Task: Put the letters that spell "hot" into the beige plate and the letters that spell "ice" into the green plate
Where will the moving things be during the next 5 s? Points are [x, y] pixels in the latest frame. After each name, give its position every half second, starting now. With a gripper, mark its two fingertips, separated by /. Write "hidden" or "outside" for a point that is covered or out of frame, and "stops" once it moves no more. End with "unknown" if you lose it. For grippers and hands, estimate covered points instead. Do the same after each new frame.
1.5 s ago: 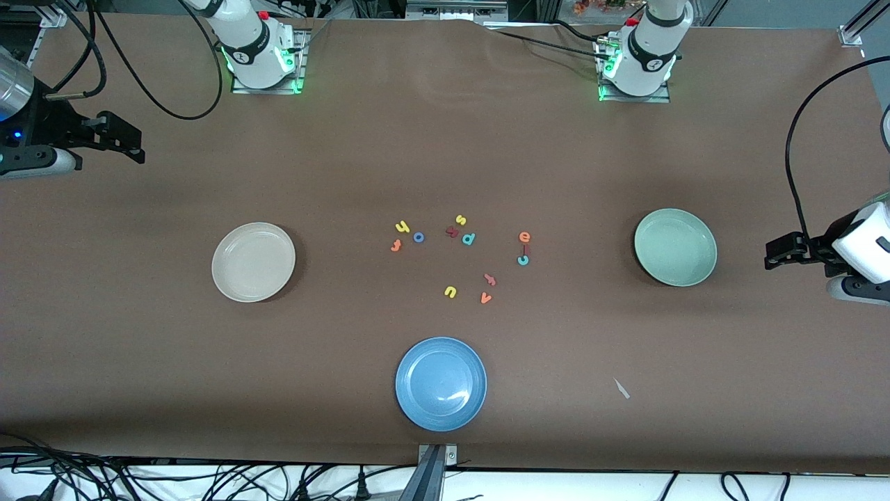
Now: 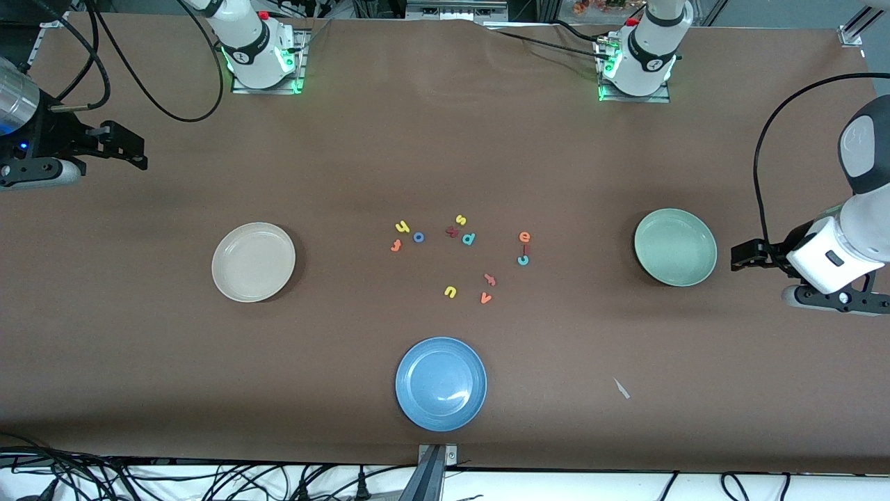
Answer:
robot's left gripper: [734, 265]/[786, 271] [734, 265]/[787, 270] [718, 262]/[770, 267] stops

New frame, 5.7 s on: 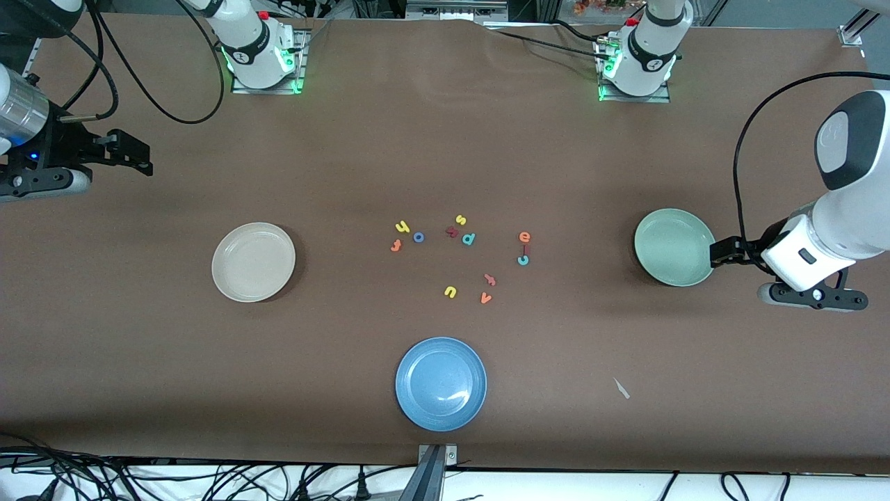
robot's left gripper: [714, 262]/[765, 267] [713, 262]/[764, 268] [695, 260]/[747, 268] [636, 244]/[687, 254] [571, 232]/[616, 243] [535, 235]/[575, 243] [519, 234]/[555, 241] [511, 235]/[545, 240] [511, 237]/[534, 240] [510, 235]/[528, 237] [516, 237]/[525, 238]
robot's right gripper: [95, 176]/[149, 170] [97, 177]/[151, 170] [101, 181]/[155, 175] [102, 182]/[156, 175] [112, 185]/[164, 178] [159, 202]/[207, 198] [256, 222]/[302, 222] [322, 234]/[364, 240] [348, 240]/[386, 247] [361, 240]/[396, 246] [373, 240]/[408, 246]

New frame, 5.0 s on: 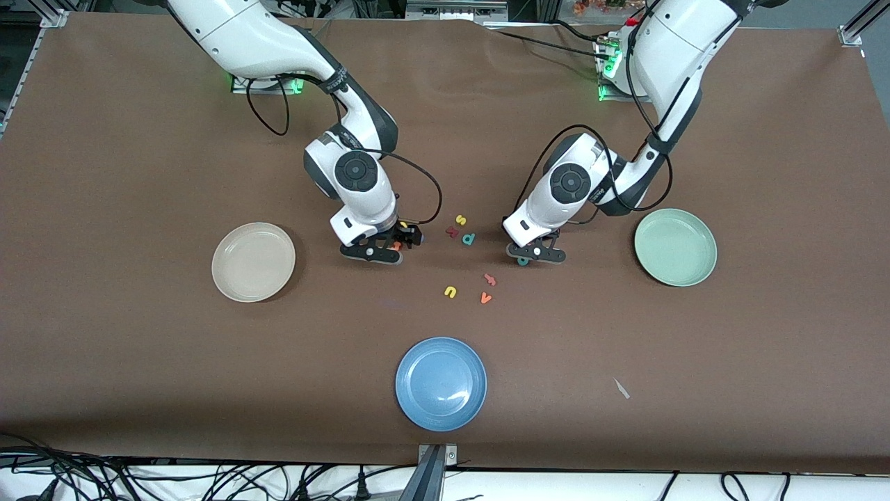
orange letter t: [396, 245] [396, 245] hidden hidden hidden hidden hidden hidden hidden hidden [248, 242]
robot's left gripper: [516, 237]/[525, 238] [531, 234]/[541, 236] [604, 239]/[615, 242] [657, 246]/[667, 249] [645, 254]/[654, 257] [643, 254]/[673, 264] [592, 239]/[630, 245] [525, 242]/[555, 243] [522, 251]/[548, 251] [511, 245]/[535, 245] [518, 248]/[538, 247]
robot's right gripper: [373, 240]/[407, 246] [376, 244]/[408, 248] [385, 244]/[414, 248] [386, 245]/[412, 248] [386, 246]/[410, 248] [392, 247]/[404, 248] [390, 250]/[397, 250] [342, 252]/[350, 251] [256, 242]/[264, 239] [231, 235]/[240, 232] [225, 236]/[245, 230]

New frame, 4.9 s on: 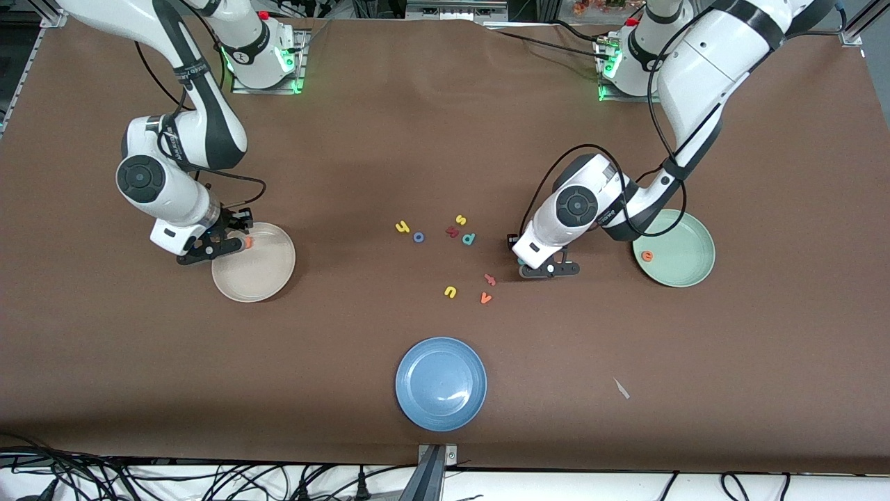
robot's left gripper: [517, 248]/[538, 247] [523, 249]/[532, 249] [526, 251]/[529, 251] [558, 250]/[561, 250] [638, 248]/[641, 249] [691, 257]/[693, 258] [678, 263]/[681, 264] [656, 264]/[684, 272] [589, 258]/[628, 259] [527, 262]/[562, 255] [519, 263]/[546, 257]
robot's right gripper: [226, 236]/[245, 231] [252, 233]/[273, 229] [309, 227]/[334, 225] [365, 222]/[395, 216] [384, 224]/[410, 212] [390, 228]/[416, 216] [388, 231]/[413, 219] [391, 232]/[410, 223] [394, 232]/[407, 226] [385, 237]/[394, 233] [318, 238]/[327, 233]

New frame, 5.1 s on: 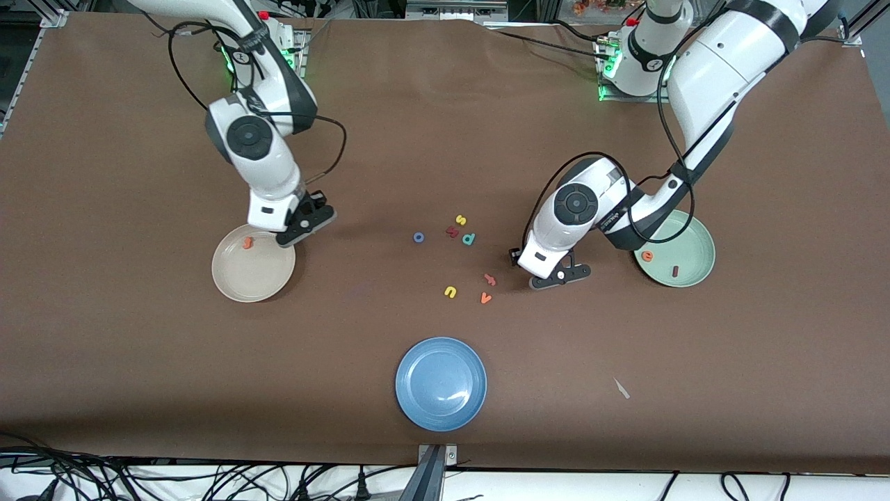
robot's left gripper: [519, 262]/[544, 257] [513, 263]/[537, 257] [516, 266]/[536, 261] [521, 265]/[530, 263] [522, 266]/[531, 264] [558, 264]/[567, 262] [640, 252]/[650, 252] [689, 248]/[698, 250] [685, 254]/[702, 257] [704, 243]/[747, 252] [758, 210]/[812, 217]
robot's right gripper: [302, 232]/[312, 227] [247, 230]/[257, 224] [247, 231]/[262, 220] [265, 229]/[282, 219] [321, 237]/[341, 231] [370, 239]/[391, 239] [397, 242]/[417, 245] [402, 244]/[421, 249] [405, 245]/[424, 250] [407, 240]/[426, 246] [407, 235]/[425, 241]

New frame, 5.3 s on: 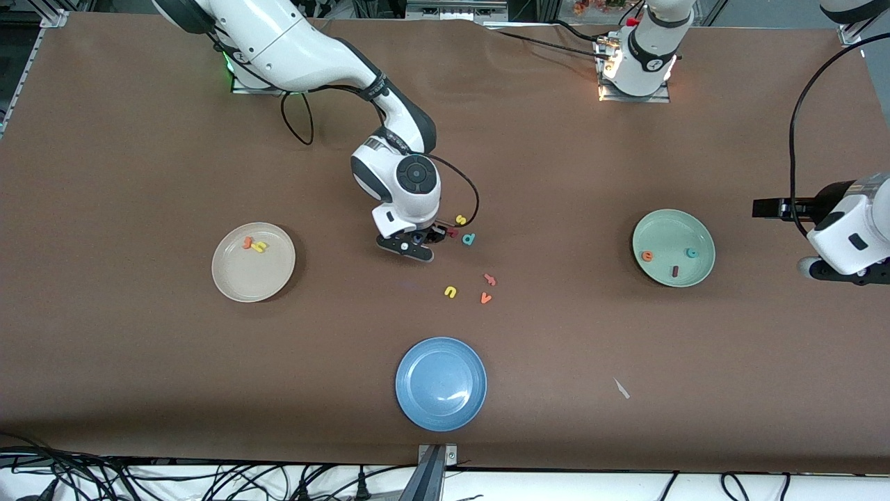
robot's left gripper: [757, 209]/[814, 212] [743, 213]/[803, 208] [748, 194]/[813, 191] [758, 172]/[820, 171] [757, 184]/[818, 183] [755, 184]/[816, 182] [755, 196]/[816, 195] [760, 198]/[821, 197] [755, 200]/[816, 205] [741, 203]/[800, 210] [734, 206]/[791, 213]
robot's right gripper: [407, 235]/[424, 240] [411, 236]/[421, 240] [374, 240]/[385, 242] [278, 235]/[289, 233] [242, 239]/[255, 235] [243, 240]/[265, 234] [215, 243]/[253, 234] [161, 194]/[208, 186] [113, 161]/[164, 155] [107, 160]/[159, 154] [100, 160]/[154, 155]

